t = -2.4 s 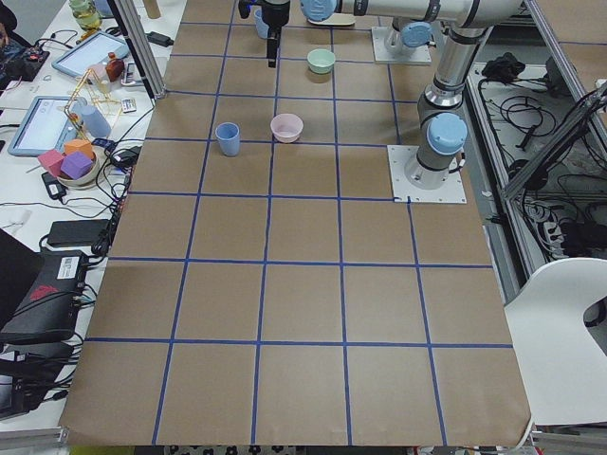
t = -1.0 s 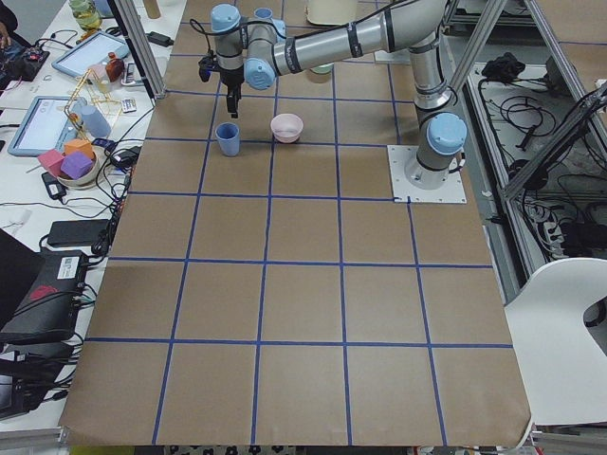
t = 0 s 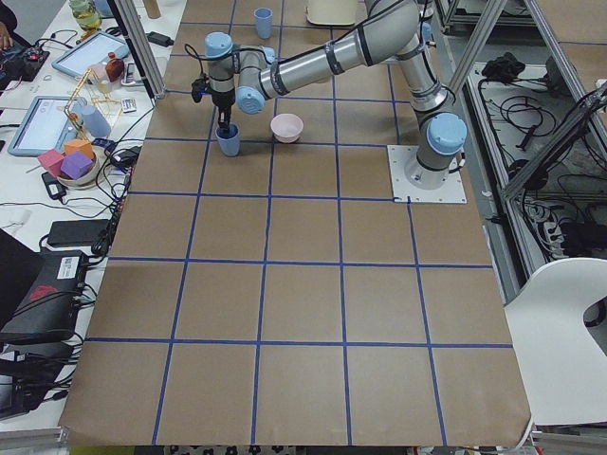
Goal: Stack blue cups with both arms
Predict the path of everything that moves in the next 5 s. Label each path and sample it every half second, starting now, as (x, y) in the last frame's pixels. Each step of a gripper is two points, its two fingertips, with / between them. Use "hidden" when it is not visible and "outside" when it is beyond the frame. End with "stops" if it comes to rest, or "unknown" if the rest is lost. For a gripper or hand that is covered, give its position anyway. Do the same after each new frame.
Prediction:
blue cup: (228, 139) (237, 117) (246, 94) (256, 76) (274, 79) (292, 83) (301, 84) stops
right gripper: (225, 136)/(226, 132) (234, 113)/(235, 109) (244, 90)/(245, 86) (255, 72)/(255, 68) (273, 75)/(273, 71) (291, 78)/(291, 75) (296, 78)/(296, 74) (295, 72)/(295, 69) (294, 65)/(295, 62) (293, 58)/(294, 55) (293, 55)/(294, 51)

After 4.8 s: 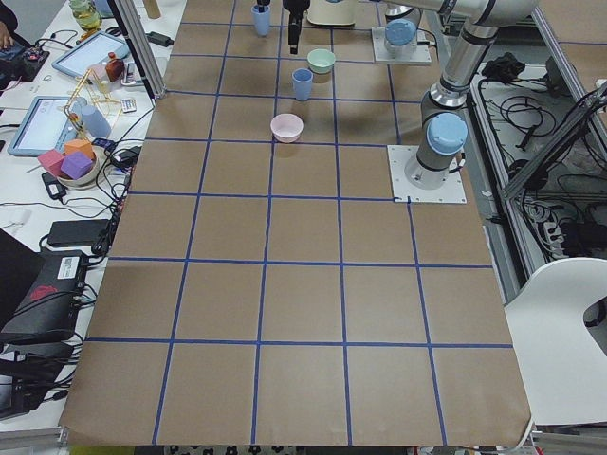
blue cup: (261, 20) (265, 24) (269, 27) (279, 39) (290, 52) (299, 57) (304, 61) (304, 64) (303, 68) stops
left gripper: (261, 14)/(261, 10) (265, 17)/(265, 13) (269, 20)/(269, 16) (279, 32)/(279, 28) (290, 46)/(290, 42) (299, 50)/(299, 46) (304, 53)/(304, 49) (304, 57)/(304, 53) (303, 60)/(303, 56) (297, 55)/(298, 51) (287, 41)/(288, 38)

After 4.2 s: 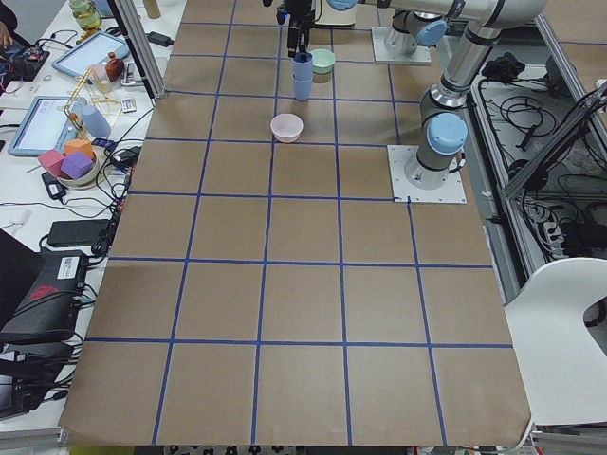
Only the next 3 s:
left gripper: (303, 62)/(303, 58) (292, 48)/(293, 44) (282, 35)/(283, 31) outside outside outside outside

